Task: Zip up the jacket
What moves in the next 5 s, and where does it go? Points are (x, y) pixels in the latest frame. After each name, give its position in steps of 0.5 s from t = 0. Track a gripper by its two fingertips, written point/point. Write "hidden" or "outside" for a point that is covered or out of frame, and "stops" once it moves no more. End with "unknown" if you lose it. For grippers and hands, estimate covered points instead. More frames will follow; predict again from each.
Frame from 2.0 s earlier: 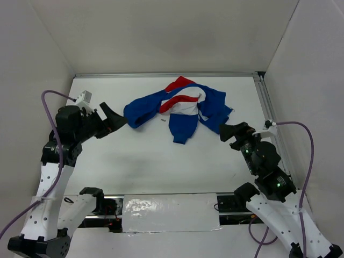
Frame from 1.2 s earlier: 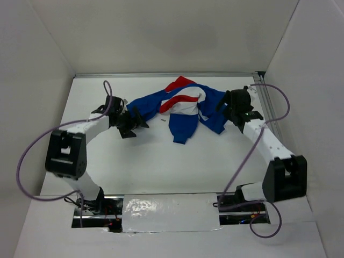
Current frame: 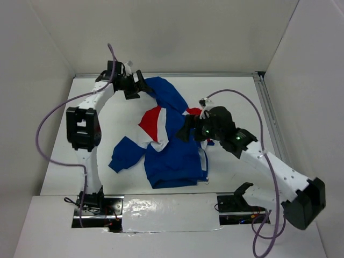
blue, red and white hooded jacket: (167, 139) (167, 139) (167, 139) (168, 138) (168, 137) (166, 138) (166, 135) (166, 120) (168, 113) stops
robot's left gripper: (140, 97)/(151, 91) (157, 157)/(171, 156) (176, 159)/(191, 159) (177, 157)/(177, 157) (144, 151)/(144, 151) (138, 174)/(138, 174) (145, 176)/(145, 176) (155, 139)/(155, 139) (142, 141)/(146, 140) (130, 153)/(144, 146) (129, 161)/(143, 153)
robot's right gripper: (176, 135)/(191, 133) (202, 142)/(216, 149) (200, 149)/(212, 156) (208, 152)/(208, 152) (218, 122)/(218, 122) (169, 167)/(180, 165) (184, 169)/(200, 169) (189, 141)/(203, 146) (184, 139)/(196, 140) (189, 133)/(194, 133) (183, 145)/(183, 145)

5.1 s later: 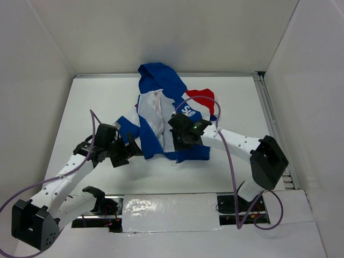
blue, red and white hooded jacket: (168, 116) (167, 121) (167, 121) (167, 121) (167, 121) (166, 122) (166, 124) (167, 127) stops
robot's left gripper: (129, 162)/(143, 153) (129, 165)/(143, 157) (132, 169)/(146, 161) (132, 169)/(146, 162) (131, 170)/(145, 163) (131, 172)/(146, 165) (140, 171)/(155, 165) (147, 164)/(163, 159) (151, 160)/(167, 154) stops
robot's right gripper: (177, 150)/(177, 150) (164, 162)/(177, 159) (169, 163)/(183, 164) (165, 162)/(177, 164) (173, 162)/(176, 163) (176, 162)/(177, 162) (178, 167)/(178, 167) (180, 175)/(182, 174) (179, 182)/(191, 179) (174, 175)/(188, 175) (179, 176)/(186, 175)

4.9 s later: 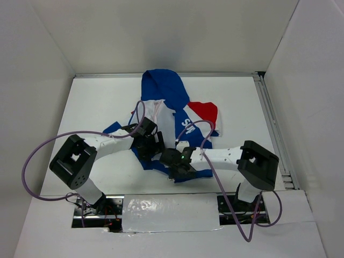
blue, red and white hooded jacket: (167, 128) (168, 128) (168, 127) (168, 127) (168, 127) (168, 127) (169, 127) (169, 127) (165, 126) (162, 122) (162, 122)
robot's left gripper: (151, 160)/(166, 154) (150, 159)/(165, 153) (148, 158)/(163, 151) (144, 158)/(160, 153) (136, 163)/(152, 155) (136, 159)/(151, 151) (142, 155)/(146, 153) (151, 153)/(153, 153) (160, 172)/(162, 173) (158, 182)/(169, 183) (152, 179)/(167, 177)
robot's right gripper: (175, 176)/(187, 176) (186, 176)/(189, 176) (190, 170)/(190, 170) (188, 161)/(188, 161) (189, 160)/(189, 160) (191, 159)/(191, 159) (191, 160)/(191, 160) (188, 159)/(188, 159) (179, 157)/(179, 157) (175, 142)/(175, 142) (176, 146)/(176, 146)

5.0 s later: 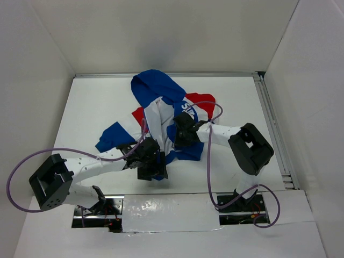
blue, red and white hooded jacket: (162, 122) (162, 122) (162, 122) (162, 122) (163, 122) (163, 123) (163, 127) (164, 128) (165, 128) (167, 129) (168, 130)
robot's left gripper: (151, 179)/(167, 177) (151, 179)/(163, 177) (155, 173)/(166, 171) (156, 175)/(163, 173) (160, 173)/(161, 173) (163, 158)/(163, 158) (165, 154)/(165, 154) (174, 151)/(175, 151) (178, 153)/(178, 153) (177, 147)/(177, 147) (175, 142)/(176, 142)
robot's right gripper: (176, 146)/(176, 146) (176, 146)/(176, 146) (176, 146)/(176, 146) (176, 146)/(176, 146) (177, 149)/(177, 149) (174, 149)/(174, 149) (175, 152)/(175, 152) (176, 152)/(176, 152) (179, 138)/(179, 138) (185, 134)/(185, 134) (183, 144)/(183, 144)

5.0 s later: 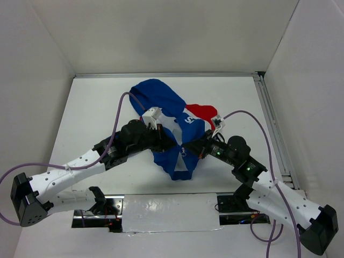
robot's left gripper: (175, 142)/(176, 142) (177, 142)/(177, 143) (178, 145)/(179, 145) (179, 145)/(180, 145) (177, 144)/(178, 145) (178, 145)/(178, 145) (180, 145)/(180, 145) (182, 146)/(182, 146) (183, 147)/(183, 147) (183, 152)/(183, 152) (180, 158)/(182, 159)

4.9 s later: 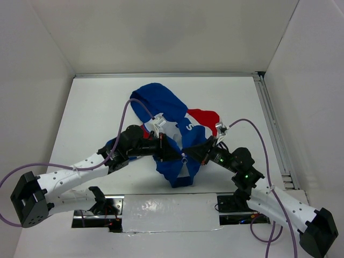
robot's left gripper: (181, 156)/(182, 157) (181, 162)/(183, 163) (178, 158)/(185, 161) (183, 158)/(185, 158) (178, 158)/(182, 159) (181, 158)/(181, 158) (181, 157)/(181, 157) (181, 159)/(182, 159) (178, 162)/(178, 162) (175, 159)/(175, 159) (175, 159)/(175, 159)
robot's right gripper: (183, 148)/(183, 148) (183, 148)/(183, 148) (184, 150)/(184, 150) (182, 150)/(182, 150) (182, 151)/(182, 151) (180, 151)/(180, 151) (180, 148)/(180, 148) (180, 149)/(180, 149) (183, 151)/(189, 149) (181, 164)/(187, 158) (176, 165)/(181, 161)

